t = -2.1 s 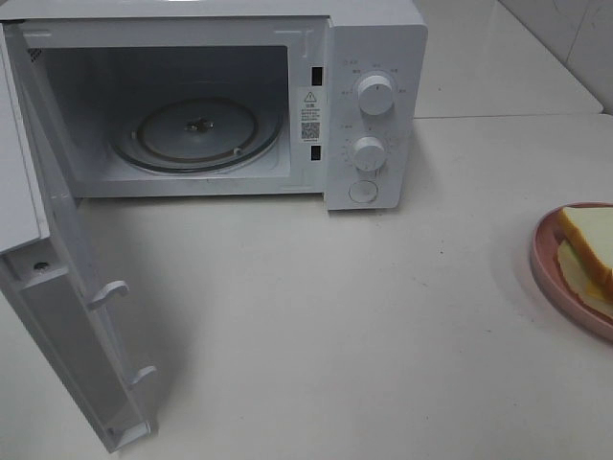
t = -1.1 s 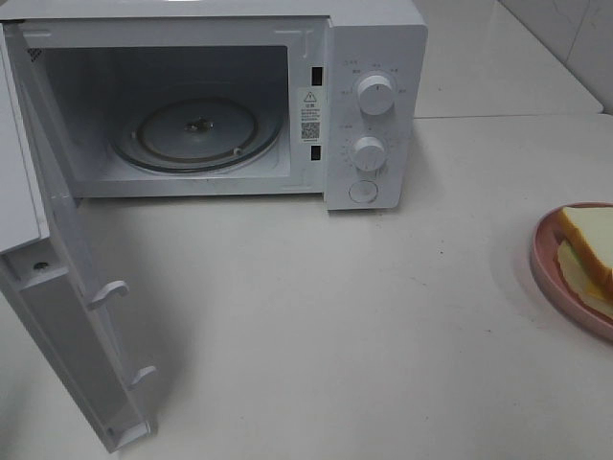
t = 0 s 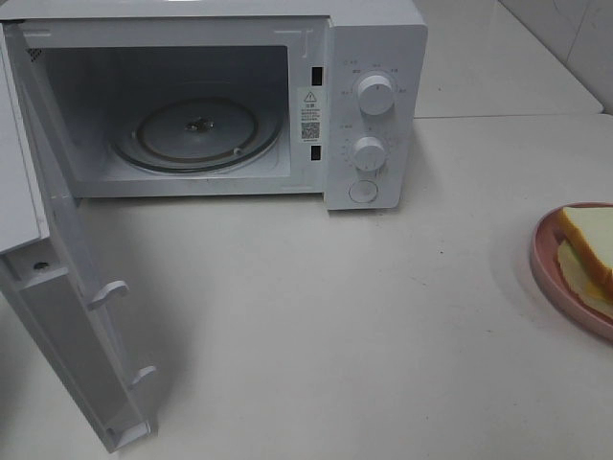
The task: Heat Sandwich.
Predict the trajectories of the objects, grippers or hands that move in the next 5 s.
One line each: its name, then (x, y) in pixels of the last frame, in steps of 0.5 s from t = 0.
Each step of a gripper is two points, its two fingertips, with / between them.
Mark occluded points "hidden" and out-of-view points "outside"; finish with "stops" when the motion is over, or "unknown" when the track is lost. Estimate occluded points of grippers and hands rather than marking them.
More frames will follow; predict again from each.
white microwave door: (54, 222) (54, 222) (86, 210) (124, 189) (164, 158) (175, 133) (176, 126) (176, 126) (176, 121) stops
black robot gripper: outside outside (37, 178)/(17, 149) (89, 195)/(67, 160) (157, 190)/(126, 145) (187, 193)/(19, 81) (168, 195)/(51, 38) (165, 226)/(132, 50) (200, 220)/(180, 50) (231, 214)/(209, 50) (246, 203)/(165, 48)

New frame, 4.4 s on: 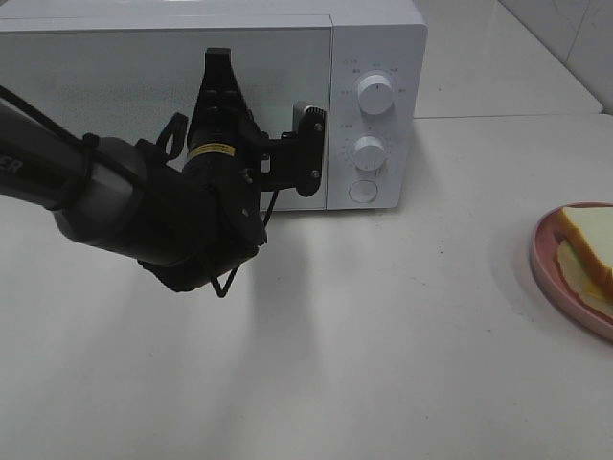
black robot gripper: (228, 216)/(218, 51) (243, 205)/(174, 48) (291, 186)/(223, 93) (343, 172)/(330, 168) (268, 195)/(257, 192) (125, 206)/(107, 201) outside outside outside outside outside

